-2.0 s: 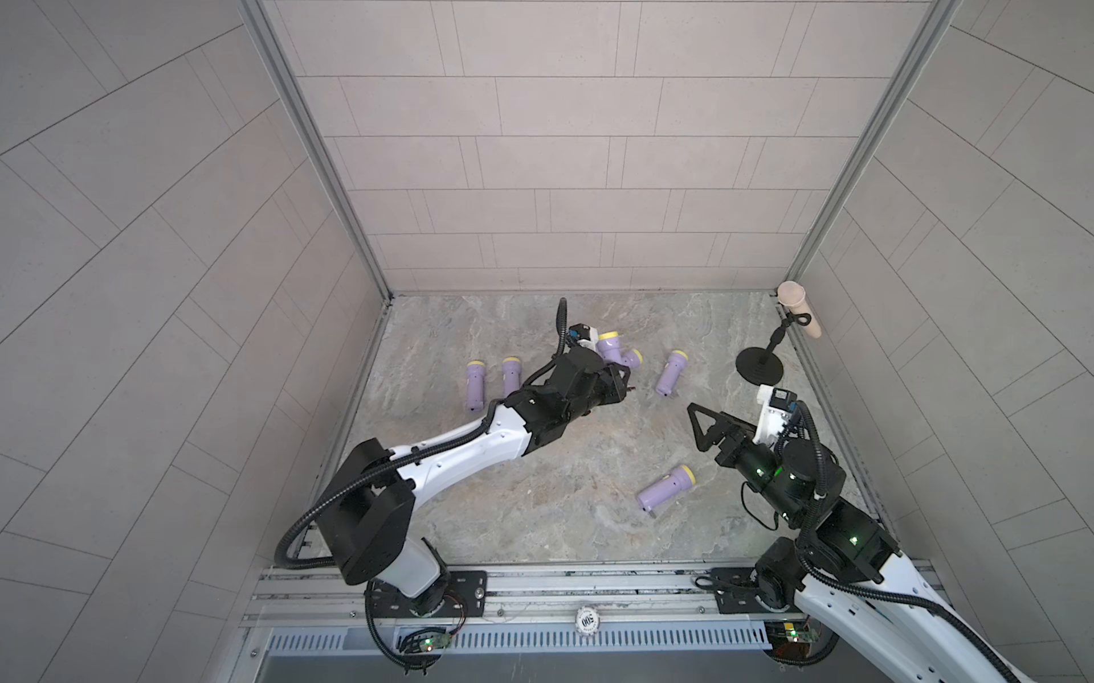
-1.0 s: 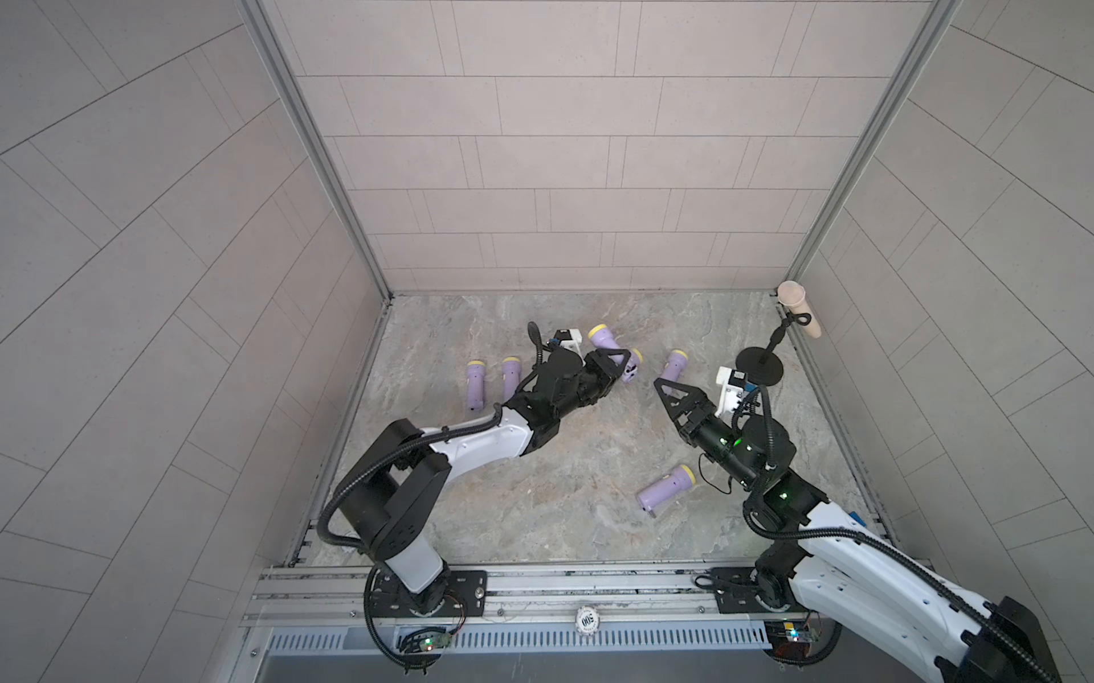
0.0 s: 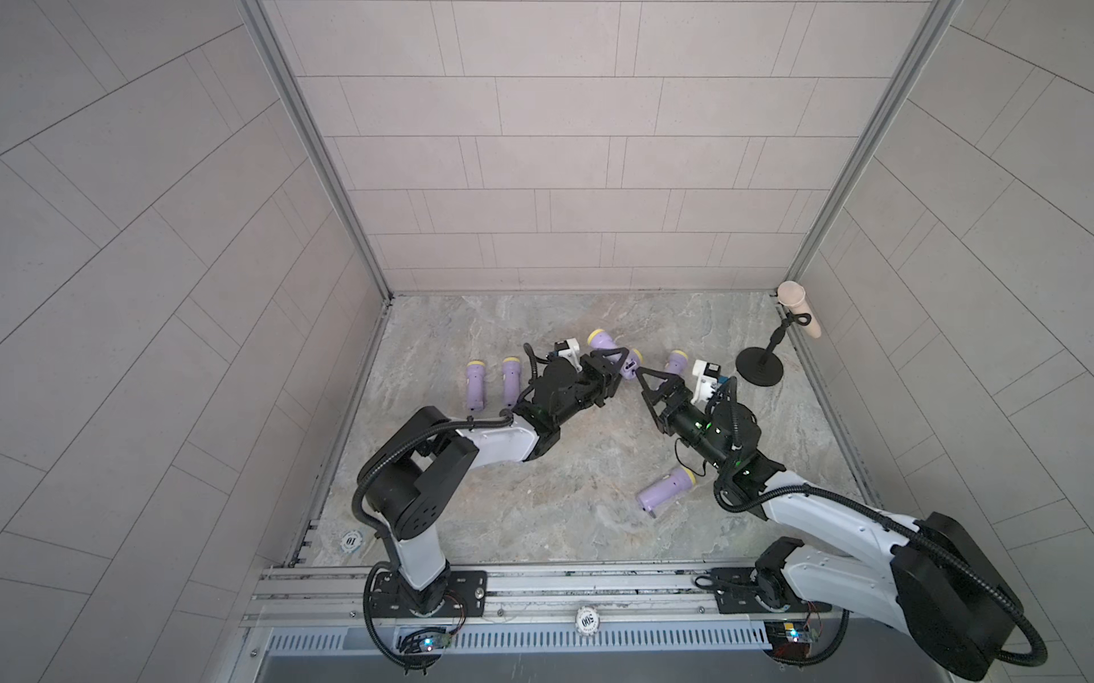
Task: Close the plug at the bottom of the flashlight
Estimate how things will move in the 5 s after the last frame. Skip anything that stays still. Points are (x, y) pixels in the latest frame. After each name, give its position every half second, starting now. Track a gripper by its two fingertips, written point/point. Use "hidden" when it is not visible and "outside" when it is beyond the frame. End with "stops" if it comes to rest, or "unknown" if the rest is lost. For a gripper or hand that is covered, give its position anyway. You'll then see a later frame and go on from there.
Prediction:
right gripper: (636, 367)/(644, 396) (632, 364)/(638, 386) (632, 362)/(636, 381) (631, 362)/(635, 380) stops

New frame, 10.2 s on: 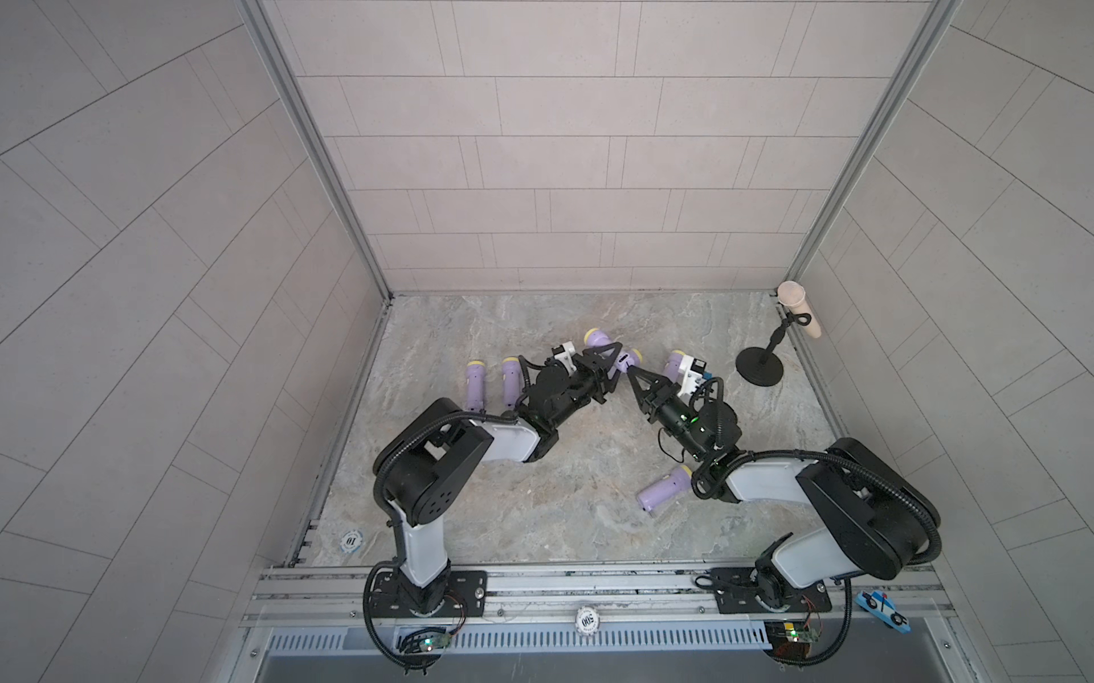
purple flashlight with yellow rim: (605, 347) (604, 347) (606, 350) (607, 354) (606, 362) (602, 377) (582, 378) (565, 378) (556, 377) (549, 376) (546, 376)
left gripper: (621, 343)/(607, 357) (620, 343)/(606, 357) (621, 347)/(607, 361) (622, 353)/(609, 366) (622, 360)/(607, 374) (617, 377)/(600, 387) (594, 377)/(575, 383) (576, 377)/(557, 380) (566, 375)/(548, 377) (559, 374)/(541, 376) (556, 374)/(538, 376)
right gripper: (629, 365)/(627, 372) (628, 366)/(627, 373) (633, 371)/(631, 377) (656, 377)/(654, 382) (676, 382)/(674, 390) (686, 392)/(694, 430) (688, 399)/(697, 442) (687, 404)/(698, 450) (681, 407)/(697, 451) (675, 409)/(695, 453) (671, 412)/(693, 455)

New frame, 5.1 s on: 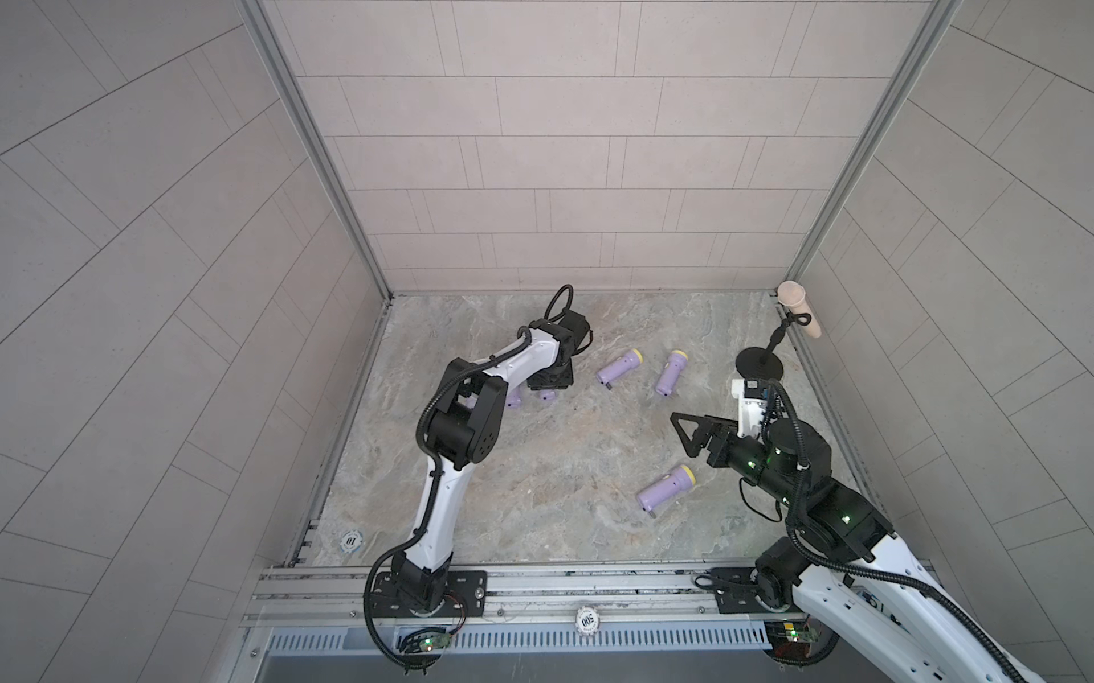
left gripper: (556, 374)/(537, 376) (554, 377)/(535, 378) (554, 377)/(535, 379) (555, 377)/(534, 379) (556, 378)/(533, 379) (560, 378)/(532, 380) (564, 379)/(532, 381) (566, 373)/(533, 375) (582, 368)/(550, 368) (602, 374)/(572, 366) (616, 378)/(588, 365)

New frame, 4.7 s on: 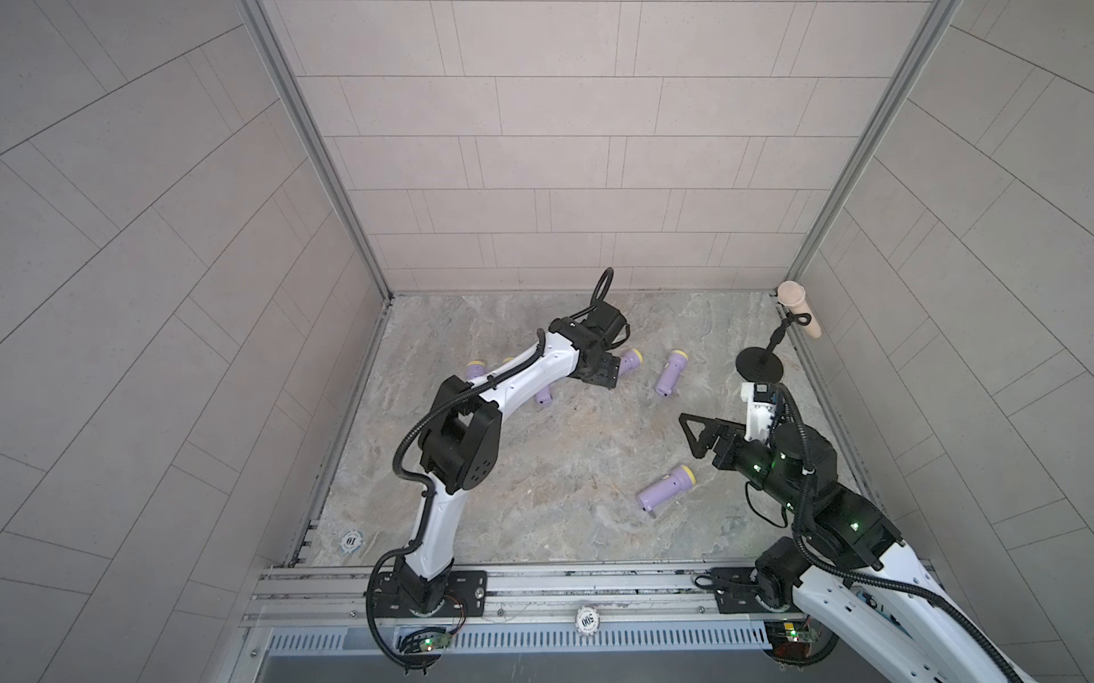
left gripper: (612, 377)/(583, 365) (619, 378)/(591, 364) (625, 380)/(599, 362) (631, 381)/(605, 360) (631, 379)/(607, 359) stops

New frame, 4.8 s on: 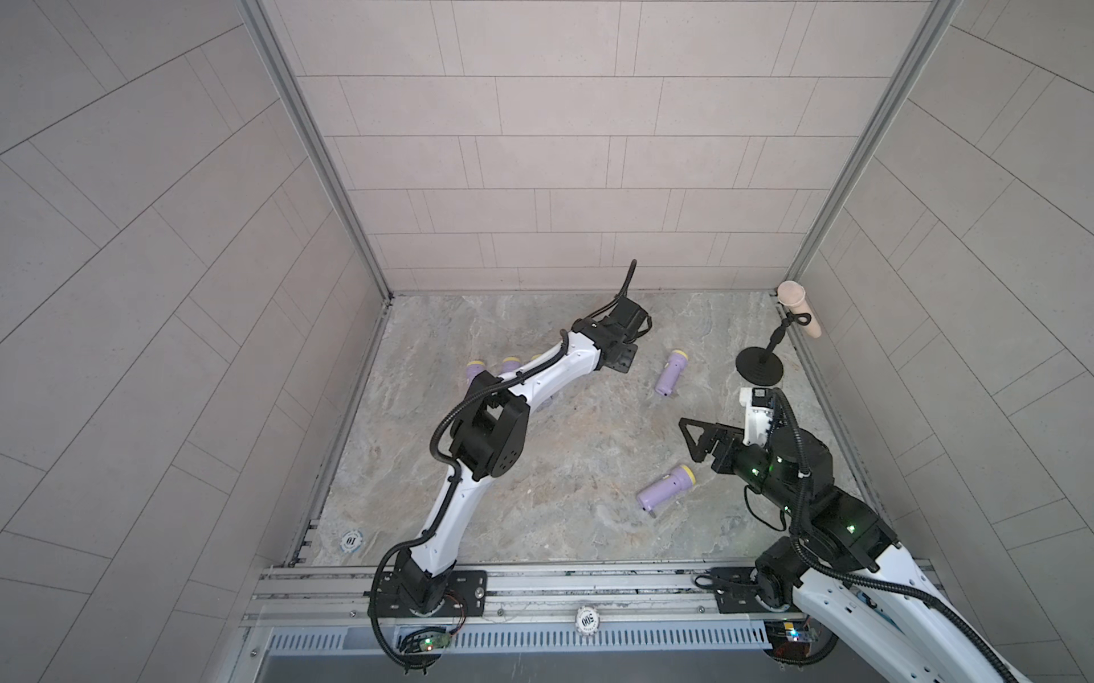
left gripper: (627, 360)/(612, 348) (627, 367)/(610, 359) (639, 356)/(621, 351) (648, 345)/(630, 344) (650, 339)/(633, 341) stops
right gripper: (679, 418)/(697, 461) (675, 420)/(696, 461) (671, 409)/(691, 450) (668, 396)/(686, 439) (665, 380)/(681, 431) (665, 367)/(673, 415) (662, 362)/(668, 398) (659, 356)/(662, 380) (657, 354)/(658, 373) stops

